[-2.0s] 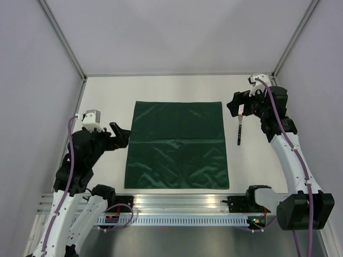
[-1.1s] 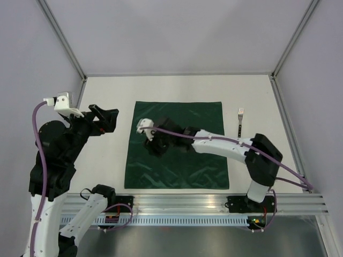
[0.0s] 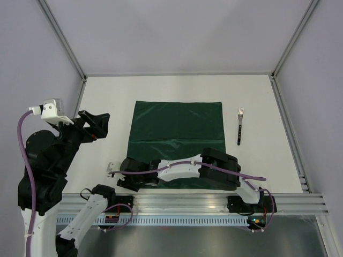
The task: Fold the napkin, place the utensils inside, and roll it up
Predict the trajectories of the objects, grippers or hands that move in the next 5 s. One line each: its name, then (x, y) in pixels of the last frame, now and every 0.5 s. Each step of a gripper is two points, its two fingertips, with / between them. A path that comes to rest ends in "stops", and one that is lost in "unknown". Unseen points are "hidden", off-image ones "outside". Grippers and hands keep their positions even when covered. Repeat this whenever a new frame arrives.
dark green napkin: (177, 145) (177, 145) (178, 145) (179, 146) (183, 142) (187, 139) (191, 136) (192, 135) stops
robot's left gripper: (88, 116)/(108, 113) (87, 118)/(107, 115) (88, 119)/(108, 116) (90, 120)/(110, 117) (95, 119)/(115, 116) (101, 117)/(120, 115) (105, 116)/(124, 114) (107, 116)/(126, 115) stops
robot's right gripper: (129, 187)/(130, 180) (129, 181)/(129, 179) (132, 178)/(132, 178) (132, 166)/(132, 166) (160, 139)/(160, 139) (178, 125)/(178, 125) (193, 115)/(193, 115) (204, 111)/(204, 111) (208, 110)/(208, 110) (210, 107)/(210, 107) (211, 106)/(211, 106)

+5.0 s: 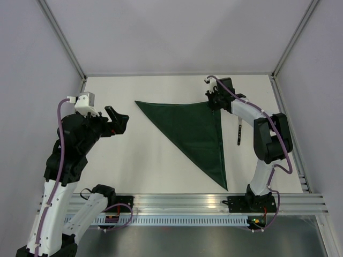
black-handled fork: (240, 126) (240, 126) (240, 126) (240, 126) (240, 126) (240, 126) (239, 125) (236, 120) (212, 116) (184, 133) (180, 135)
robot's right gripper: (211, 106)/(211, 106) (214, 104)/(214, 104) (214, 106)/(214, 106) (214, 107)/(222, 105) (228, 109)/(238, 107) (236, 126)/(243, 125) (240, 129)/(244, 128) (240, 127)/(240, 127) (207, 120)/(207, 120) (185, 135)/(185, 135) (181, 136)/(181, 136)

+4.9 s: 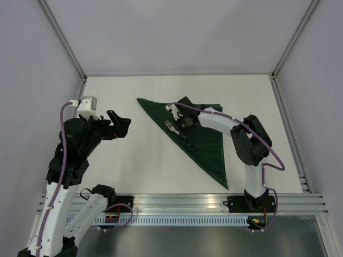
robot's left gripper: (112, 120)/(130, 119) (111, 120)/(129, 119) (111, 120)/(129, 119) (111, 120)/(129, 119) (116, 120)/(133, 120) (163, 134)/(177, 143) (203, 166)/(210, 184) (225, 176)/(228, 190) (226, 182)/(227, 193) (228, 186)/(228, 190) (229, 186)/(229, 186)
robot's right gripper: (182, 136)/(182, 136) (177, 138)/(177, 138) (177, 138)/(177, 138) (177, 138)/(178, 138) (174, 136)/(179, 132) (227, 95)/(234, 95) (238, 104)/(244, 105) (237, 108)/(243, 109) stops

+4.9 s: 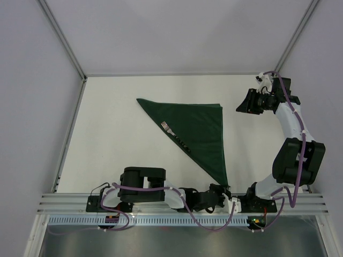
dark green napkin: (196, 132) (194, 129) (190, 125) stops
robot's left gripper: (229, 186)/(229, 186) (221, 145)/(221, 145) (181, 123)/(181, 123) (170, 121)/(170, 121) (168, 122)/(168, 122) (165, 123)/(165, 123) (159, 121)/(166, 119) (135, 103)/(141, 100) (139, 108)/(145, 104) (140, 105)/(142, 103) (144, 102)/(144, 102)

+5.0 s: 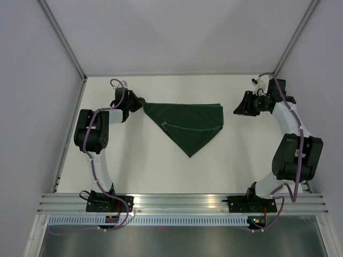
dark green napkin: (189, 123) (192, 125) (197, 129) (199, 131) (200, 134) (201, 137) (202, 137) (202, 137) (202, 137) (198, 133) (196, 130)
robot's left gripper: (144, 103)/(144, 103) (177, 110)/(177, 110) (193, 137)/(193, 137) (196, 148)/(196, 148) (199, 155)/(199, 155) (203, 160)/(203, 160) (202, 159)/(203, 163) (197, 136)/(198, 137) (178, 124)/(178, 124) (174, 131)/(174, 131) (168, 131)/(168, 131)
robot's right gripper: (234, 112)/(238, 113) (232, 112)/(236, 113) (232, 113)/(236, 113) (231, 114)/(235, 114) (229, 116)/(233, 116) (223, 121)/(227, 121) (222, 121)/(226, 121) (224, 125)/(228, 125) (223, 140)/(226, 139) (221, 135)/(224, 134) (218, 125)/(221, 124)

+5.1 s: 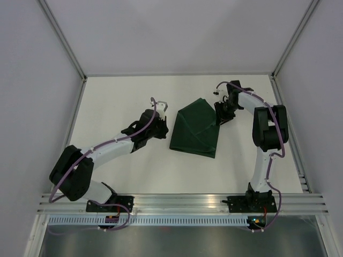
dark green napkin: (196, 129) (196, 129) (196, 129) (196, 129) (196, 129) (196, 128) (196, 127) (197, 127) (201, 133) (205, 138) (208, 142)
robot's left gripper: (167, 130)/(168, 130) (164, 119)/(167, 120) (153, 119)/(159, 121) (152, 115)/(158, 116) (152, 116)/(159, 117) (152, 121)/(159, 123) (154, 125)/(159, 127) (167, 135)/(171, 139) (182, 145)/(186, 152) (194, 154)/(197, 163) (196, 155)/(197, 164)
robot's right gripper: (217, 124)/(220, 124) (219, 118)/(224, 116) (204, 141)/(208, 133) (190, 152)/(193, 141) (190, 152)/(192, 143) (190, 148)/(190, 146) (190, 147)/(191, 145) (192, 147)/(193, 146) (196, 154)/(196, 153) (199, 159)/(200, 159) (201, 161)/(201, 160)

